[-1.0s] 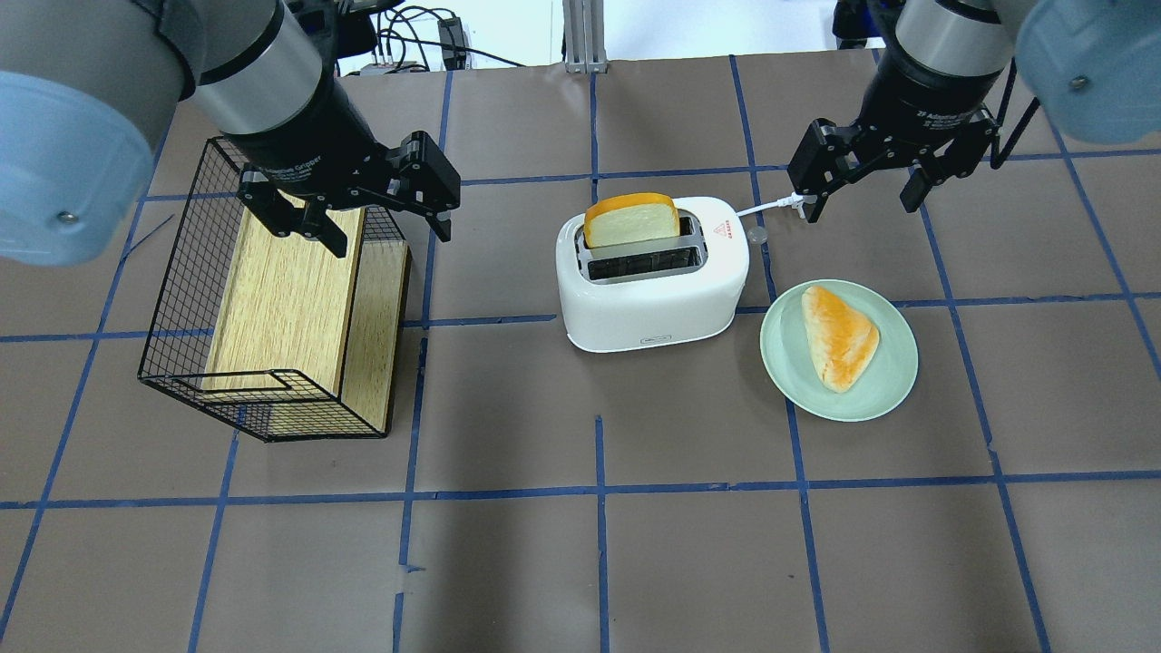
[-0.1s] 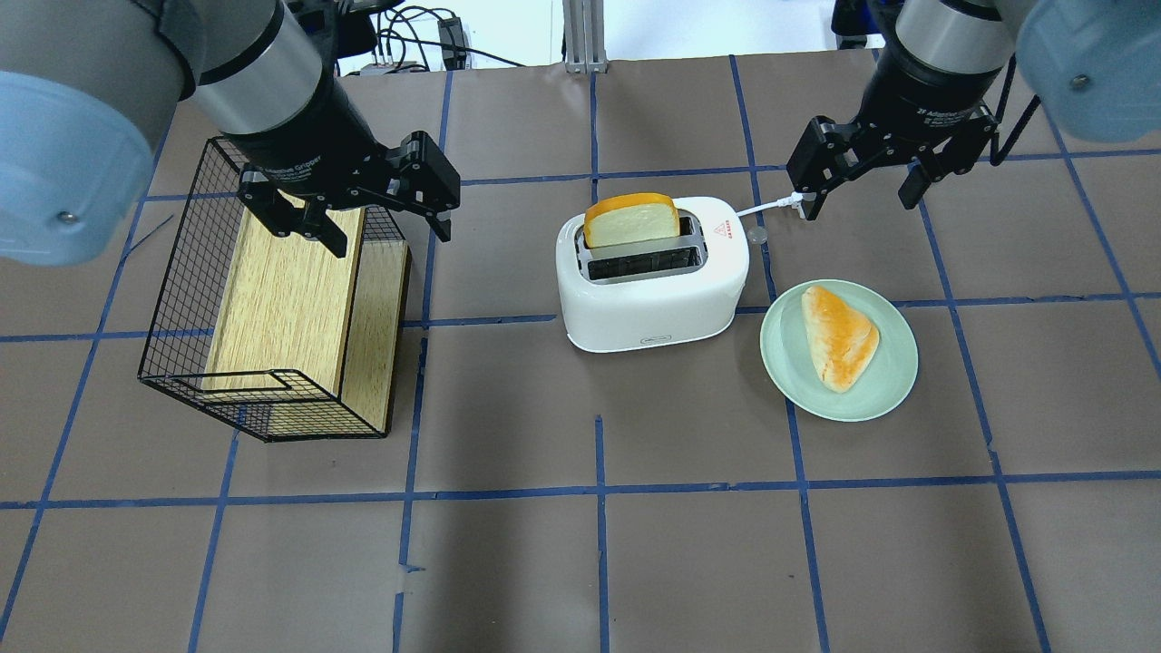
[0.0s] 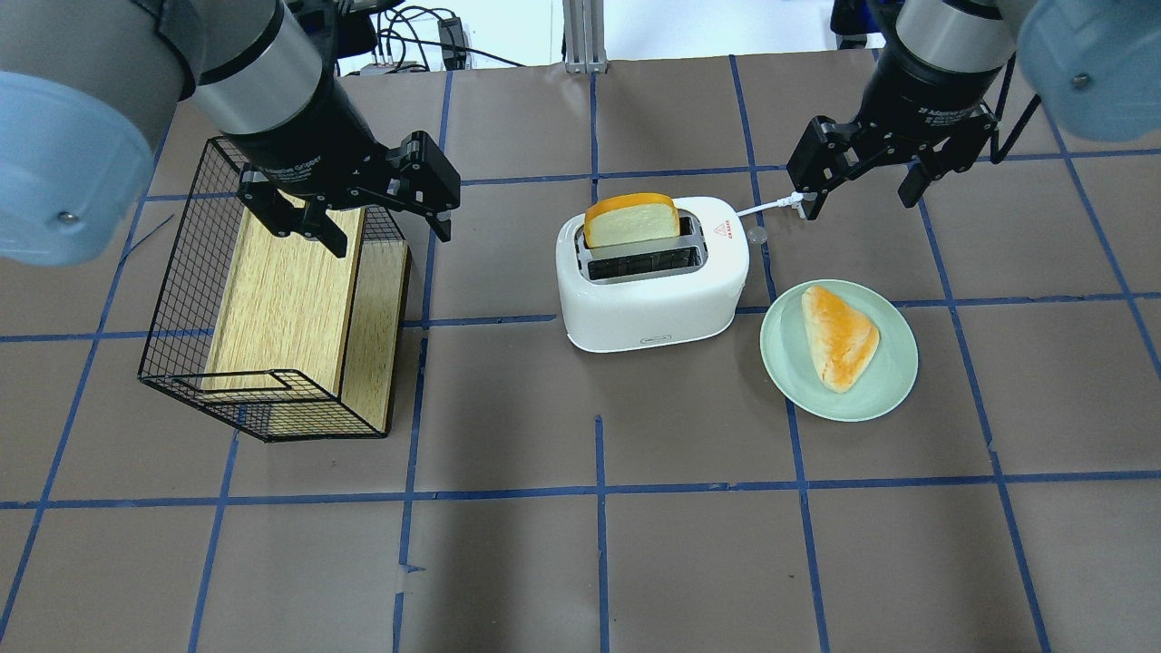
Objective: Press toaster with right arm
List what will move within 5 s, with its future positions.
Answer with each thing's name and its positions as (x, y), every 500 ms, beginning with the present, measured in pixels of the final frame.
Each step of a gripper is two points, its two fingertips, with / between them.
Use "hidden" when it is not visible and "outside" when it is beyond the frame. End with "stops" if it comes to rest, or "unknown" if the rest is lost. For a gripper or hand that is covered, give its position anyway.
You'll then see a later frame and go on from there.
right gripper: (809, 218)/(909, 203) (807, 226)/(870, 215) (806, 234)/(832, 226) (793, 240)/(817, 237) (777, 244)/(806, 244) (770, 249)/(798, 249) (765, 253)/(792, 252) (775, 248)/(797, 242) (784, 243)/(802, 232) (789, 238)/(830, 219) (793, 232)/(871, 205)

